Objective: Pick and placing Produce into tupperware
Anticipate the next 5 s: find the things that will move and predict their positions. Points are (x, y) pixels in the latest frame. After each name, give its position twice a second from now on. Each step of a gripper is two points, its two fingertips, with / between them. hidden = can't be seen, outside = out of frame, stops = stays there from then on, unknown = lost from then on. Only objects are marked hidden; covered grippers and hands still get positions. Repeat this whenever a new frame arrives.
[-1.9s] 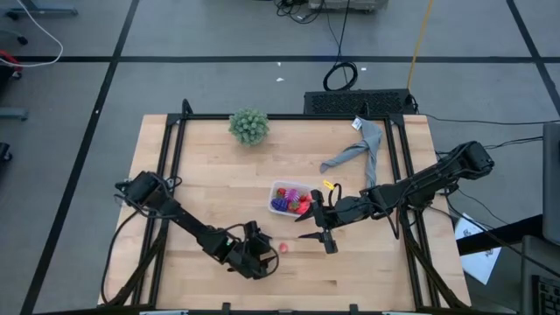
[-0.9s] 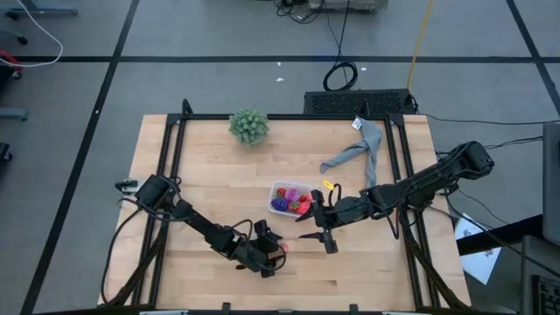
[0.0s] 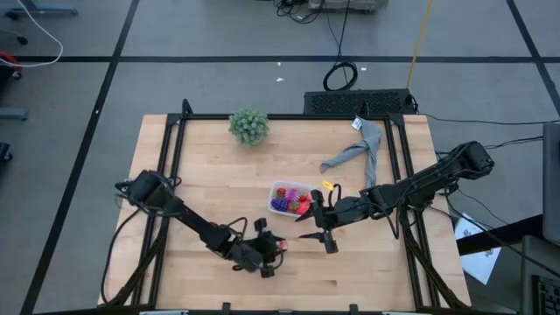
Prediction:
small pink toy peach: (283, 245) (273, 213) (279, 194) stops
robot's left gripper: (286, 242)/(287, 250) (274, 209)/(277, 217) (282, 194)/(284, 201) (282, 192)/(284, 199) (280, 187)/(284, 194) (282, 190)/(285, 197) (282, 192)/(286, 199) (282, 192)/(286, 202) (283, 182)/(287, 195) (239, 175)/(246, 188) (208, 176)/(215, 190)
robot's right gripper: (300, 236)/(296, 221) (300, 222)/(298, 207) (302, 222)/(300, 207) (302, 222)/(301, 207) (303, 222)/(301, 207) (303, 222)/(301, 207) (303, 222)/(301, 207) (303, 222)/(301, 207) (303, 222)/(301, 207) (304, 220)/(302, 205) (331, 201)/(330, 185)

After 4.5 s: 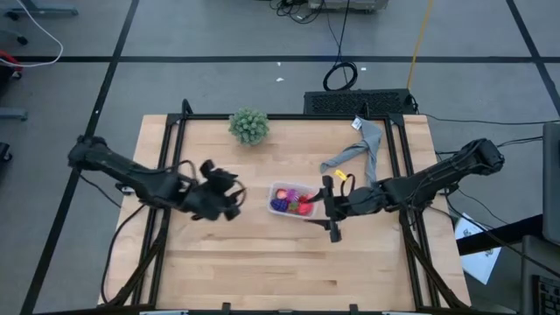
robot's left gripper: (239, 175)/(246, 188) (208, 176)/(215, 190) (222, 194)/(227, 206) (228, 171)/(234, 182) (216, 166)/(221, 177) (221, 171)/(224, 183) (222, 167)/(224, 179) (216, 163)/(219, 176) (214, 167)/(216, 181) stops
robot's right gripper: (304, 220)/(302, 205) (331, 201)/(330, 185) (337, 196)/(337, 182) (338, 174)/(341, 162) (356, 170)/(358, 157) (359, 189)/(357, 176) (362, 187)/(360, 173) (363, 187)/(361, 173) (359, 184)/(358, 170) (355, 184)/(354, 171) (352, 185)/(352, 172)

